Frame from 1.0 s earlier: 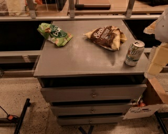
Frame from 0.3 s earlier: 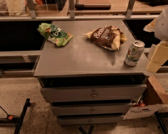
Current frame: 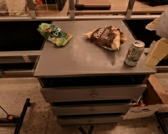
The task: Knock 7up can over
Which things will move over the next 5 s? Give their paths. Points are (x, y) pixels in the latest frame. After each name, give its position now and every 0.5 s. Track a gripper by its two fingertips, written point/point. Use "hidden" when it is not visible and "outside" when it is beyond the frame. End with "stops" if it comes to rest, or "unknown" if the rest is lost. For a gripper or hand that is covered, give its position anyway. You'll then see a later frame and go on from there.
silver 7up can: (134, 53) (134, 53) (134, 53) (134, 53) (134, 53) (134, 53) (134, 53) (134, 53) (132, 49) (126, 44) (124, 46)
robot gripper: (147, 67)/(146, 27) (147, 63)/(151, 29) (145, 62)/(153, 35) (145, 64)/(154, 40) (141, 65)/(149, 41) (136, 63)/(143, 44) (129, 58)/(134, 48) (129, 57)/(133, 48) (126, 54)/(130, 44) (119, 51)/(122, 41) (119, 53)/(120, 43)

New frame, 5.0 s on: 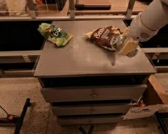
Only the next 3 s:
silver 7up can: (124, 46) (130, 52) (133, 55) (135, 57) (137, 58) (138, 61) (141, 65)
robot gripper: (119, 53)/(120, 43) (128, 60)/(125, 49) (133, 64)/(129, 51) (136, 65)/(131, 51) (140, 67)/(133, 51) (140, 67)/(127, 42) (140, 69)/(128, 43)

